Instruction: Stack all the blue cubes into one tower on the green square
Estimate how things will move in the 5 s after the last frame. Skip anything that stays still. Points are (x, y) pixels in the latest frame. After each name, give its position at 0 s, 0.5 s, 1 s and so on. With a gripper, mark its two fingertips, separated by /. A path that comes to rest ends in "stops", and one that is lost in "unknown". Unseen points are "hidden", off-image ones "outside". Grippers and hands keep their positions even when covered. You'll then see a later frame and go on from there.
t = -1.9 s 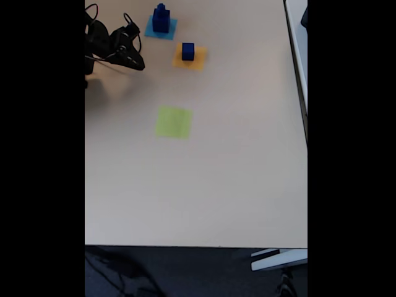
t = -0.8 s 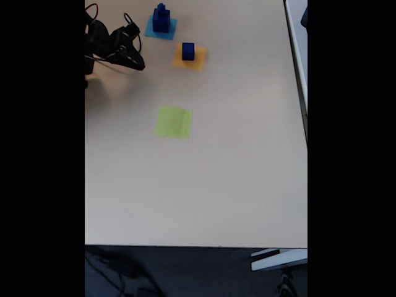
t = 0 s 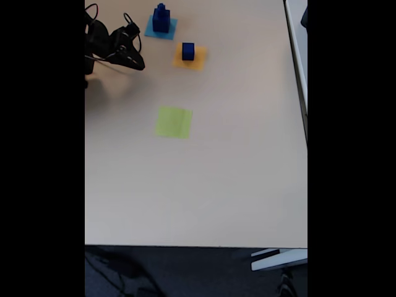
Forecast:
gripper: (142, 72)/(142, 72) (142, 72)/(142, 72) (142, 72)/(142, 72) (141, 72)/(141, 72) (157, 60)/(157, 60) (160, 54)/(160, 54) (161, 54)/(161, 55) (162, 32)/(162, 32) (164, 14)/(164, 14) (171, 0)/(171, 0) outside

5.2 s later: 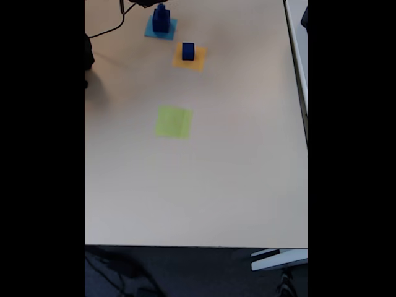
gripper: outside outside outside (163, 1)/(165, 7) outside/(169, 4) outside/(168, 2) (161, 3)/(164, 10) (161, 8)/(163, 14) (163, 2)/(166, 8) stops

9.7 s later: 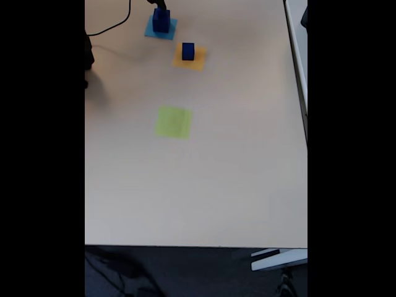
tiny blue cube: (163, 6) (163, 6) (163, 7) (163, 7) (163, 7) (167, 6) (172, 28) (177, 57) (180, 82) (176, 95) (172, 108)
gripper: (164, 5)/(166, 10) (164, 5)/(165, 8) (165, 6)/(166, 8) (165, 6)/(165, 7) (164, 7)/(165, 9) (168, 2)/(168, 4) (183, 26)/(184, 27) (190, 63)/(191, 64) (181, 80)/(181, 81) (179, 98)/(179, 99) (175, 107)/(175, 108)

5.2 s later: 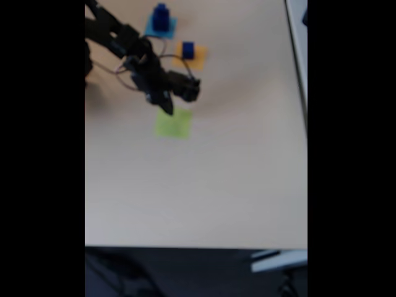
gripper: (174, 110)/(174, 112) (172, 113)/(172, 115) (172, 114)/(172, 115) (171, 115)/(171, 117) (172, 116)/(172, 121) (201, 83)/(204, 89) (205, 29)/(210, 36) (178, 9)/(179, 26) outside/(175, 11) outside/(172, 9) outside/(167, 14)

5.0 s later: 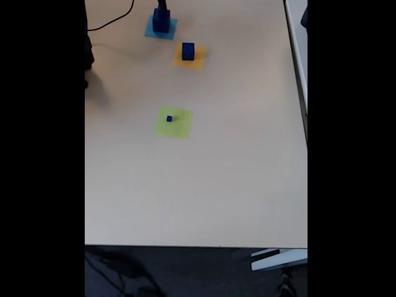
small blue cube: (162, 11) (162, 11) (162, 11) (162, 11) (163, 11) (164, 10) (171, 16) (181, 26) (185, 34) (188, 39) (189, 41)
gripper: outside/(167, 14) (163, 4)/(164, 17) (162, 8)/(163, 19) (161, 9)/(162, 15) (162, 11)/(162, 15) (162, 10)/(163, 14) (171, 15)/(171, 20) (184, 24)/(185, 29) (188, 34)/(189, 39) (187, 39)/(188, 44) (188, 40)/(189, 45)

